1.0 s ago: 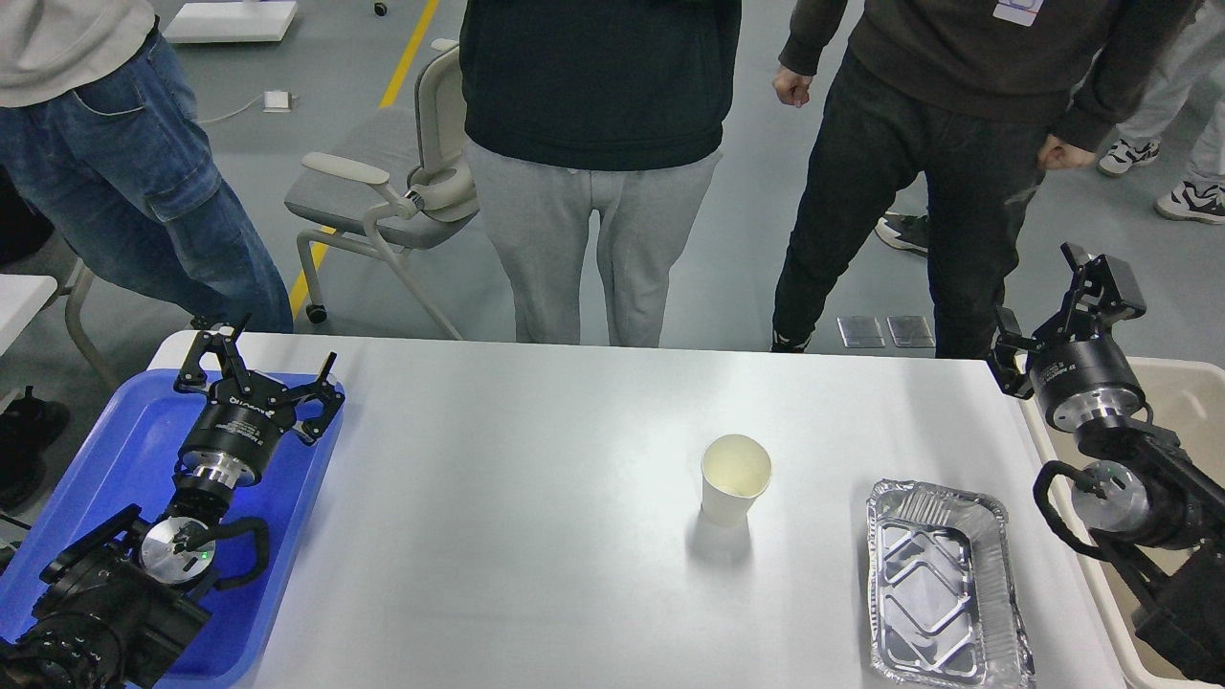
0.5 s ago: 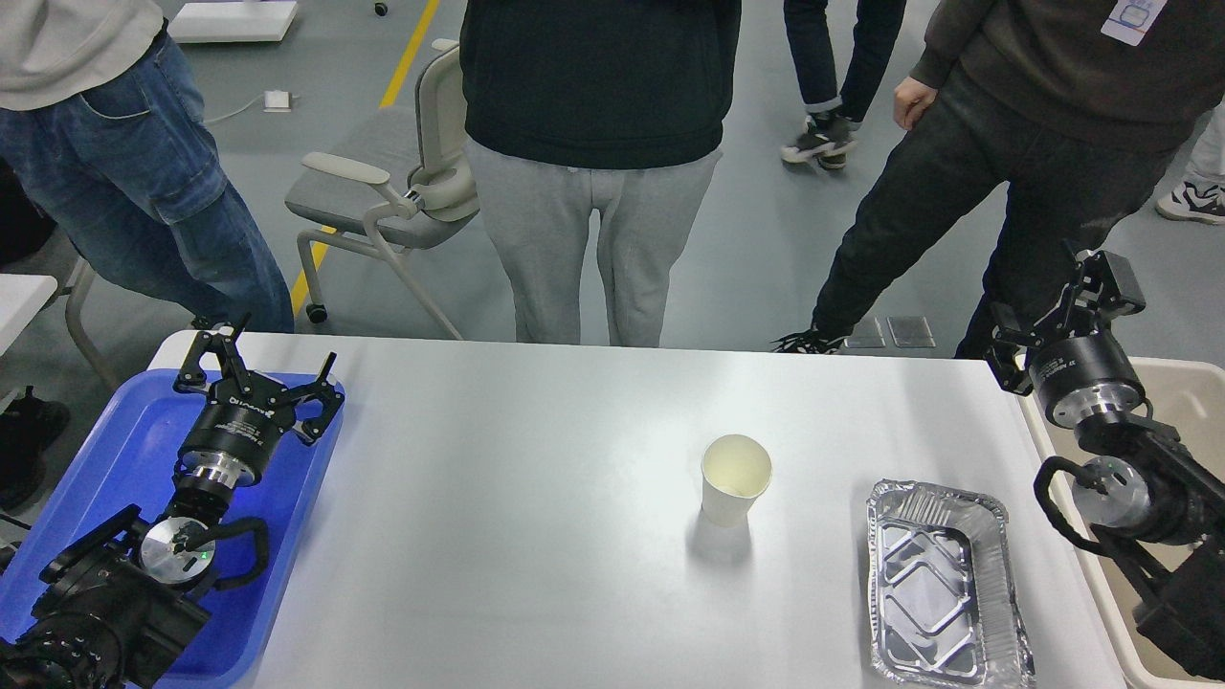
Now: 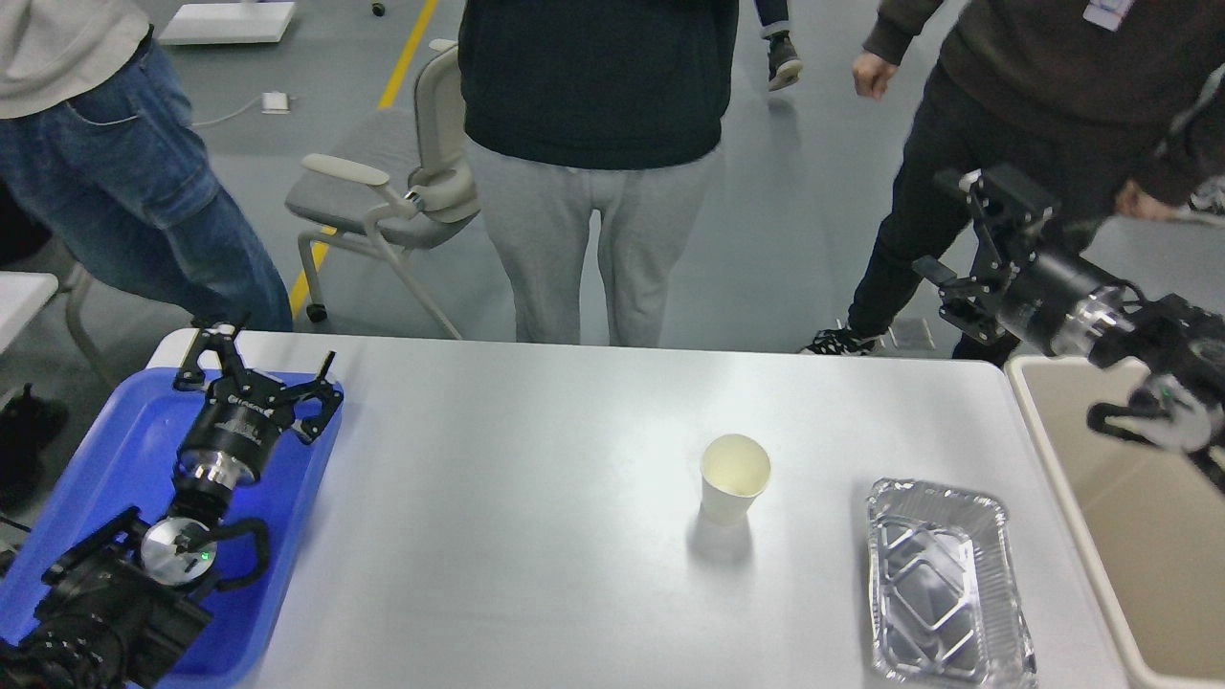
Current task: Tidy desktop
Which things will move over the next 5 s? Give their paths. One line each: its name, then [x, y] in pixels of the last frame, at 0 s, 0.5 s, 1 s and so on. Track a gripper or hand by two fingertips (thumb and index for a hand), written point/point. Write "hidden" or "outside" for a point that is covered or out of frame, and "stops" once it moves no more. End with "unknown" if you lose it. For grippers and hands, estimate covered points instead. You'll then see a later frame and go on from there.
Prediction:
white paper cup: [733, 478] [733, 478] [733, 478] [729, 482] [724, 486] [720, 483] [737, 395] [791, 316] [1081, 270] [1201, 372] [1213, 489]
human hand on the left: [882, 92]/[871, 98] [909, 126]/[899, 132] [915, 128]/[905, 134] [916, 139]/[906, 146] [916, 151]/[907, 158] [917, 184]/[907, 191] [898, 150]/[884, 159] [926, 164]/[912, 172] [889, 137]/[876, 146] [897, 84]/[890, 95] [920, 26]/[924, 40]
human hand on the right: [1118, 207]/[1129, 216] [1148, 205]/[1159, 216] [1137, 209]/[1151, 218] [1099, 190]/[1108, 204] [1059, 171]/[1063, 190] outside outside outside outside outside outside
robot's right gripper: [962, 164]/[932, 242] [778, 328]/[833, 338] [711, 434]/[767, 403] [725, 455]/[751, 437] [727, 463]/[727, 463] [725, 462]/[725, 462] [741, 367]/[741, 367] [793, 285]/[793, 285] [1099, 234]/[1099, 234] outside outside

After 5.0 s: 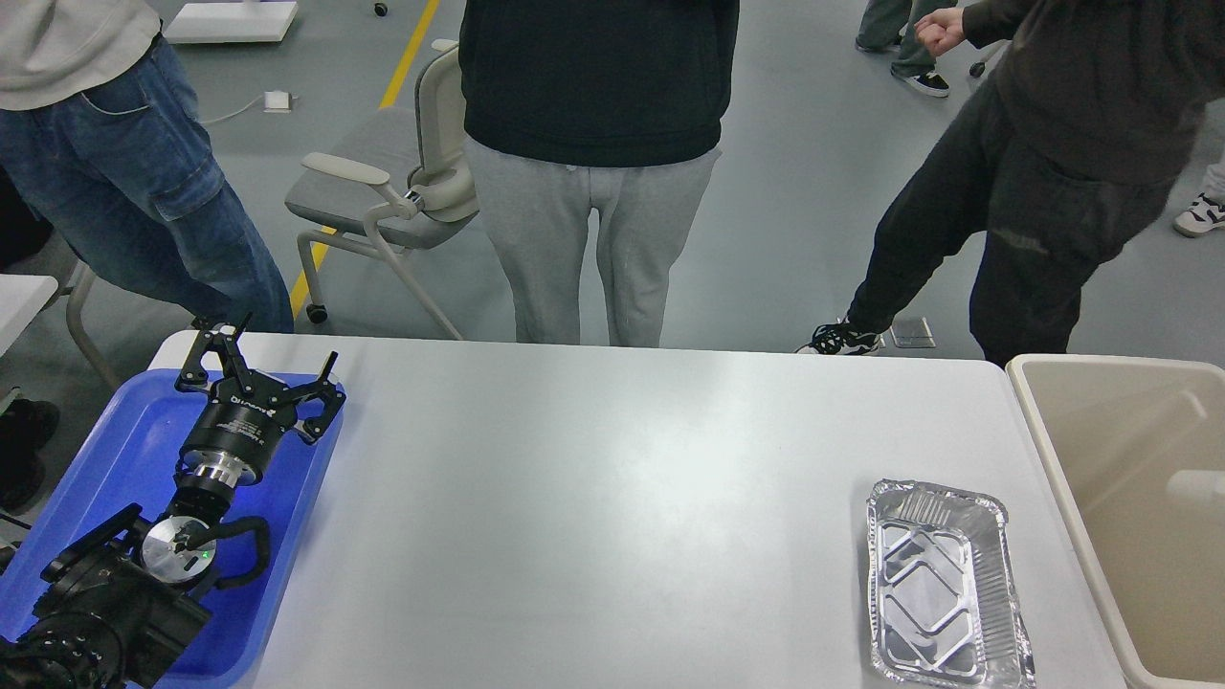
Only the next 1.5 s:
white paper cup: [1213, 492] [1162, 551] hidden hidden
robot's right gripper: outside outside outside [1181, 264]/[1114, 325]

